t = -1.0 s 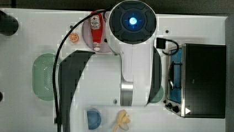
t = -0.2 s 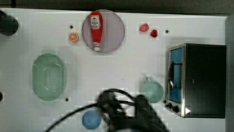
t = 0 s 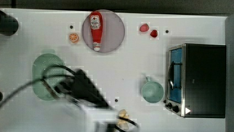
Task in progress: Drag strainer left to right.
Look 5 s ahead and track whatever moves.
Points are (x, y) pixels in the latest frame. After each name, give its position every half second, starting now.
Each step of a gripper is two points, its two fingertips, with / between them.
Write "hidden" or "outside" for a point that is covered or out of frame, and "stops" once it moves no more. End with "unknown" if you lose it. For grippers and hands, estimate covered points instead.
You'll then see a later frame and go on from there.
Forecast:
green oval strainer: (49, 77) (49, 77) (49, 77) (49, 77) (50, 77) (52, 77) (56, 76) (67, 76) (78, 75) (91, 77) (105, 78)
gripper: (94, 111)/(75, 87) (51, 100)/(41, 81) (44, 94)/(40, 77) (54, 87)/(54, 72) (62, 86)/(62, 72) (64, 85)/(64, 70) (68, 83)/(68, 69) (80, 85)/(81, 70) (90, 83)/(91, 68) (101, 83)/(101, 68) (115, 84)/(114, 69)

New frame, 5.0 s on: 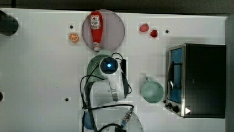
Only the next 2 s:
green oval strainer: (103, 78) (117, 76) (122, 78) (124, 77) (124, 77)
gripper: (113, 84)/(114, 69) (127, 82)/(127, 68) (131, 86)/(131, 71) (135, 82)/(134, 68) (136, 85)/(131, 68)

